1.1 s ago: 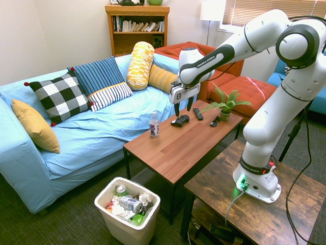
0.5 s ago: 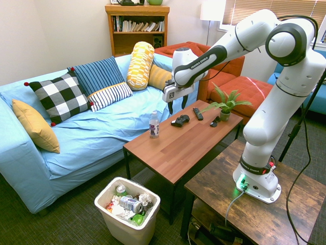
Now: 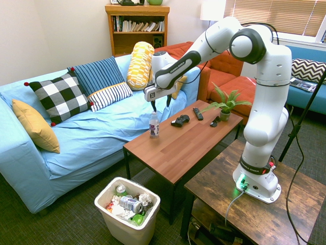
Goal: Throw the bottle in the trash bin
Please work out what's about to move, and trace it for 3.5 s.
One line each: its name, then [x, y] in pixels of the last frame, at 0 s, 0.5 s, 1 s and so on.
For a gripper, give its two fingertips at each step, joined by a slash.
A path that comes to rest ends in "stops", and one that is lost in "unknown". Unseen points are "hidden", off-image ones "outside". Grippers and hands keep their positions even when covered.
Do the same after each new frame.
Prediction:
clear plastic bottle: [154, 125] [154, 125] [154, 125] [154, 125] [154, 122] [130, 132] [119, 162] [118, 188]
robot gripper: [155, 112]/[168, 107] [151, 118]/[162, 113] [149, 119]/[161, 115] [150, 117]/[158, 114] [151, 115]/[156, 113] [126, 125]/[132, 121] [113, 156]/[118, 150] [110, 169]/[116, 162]

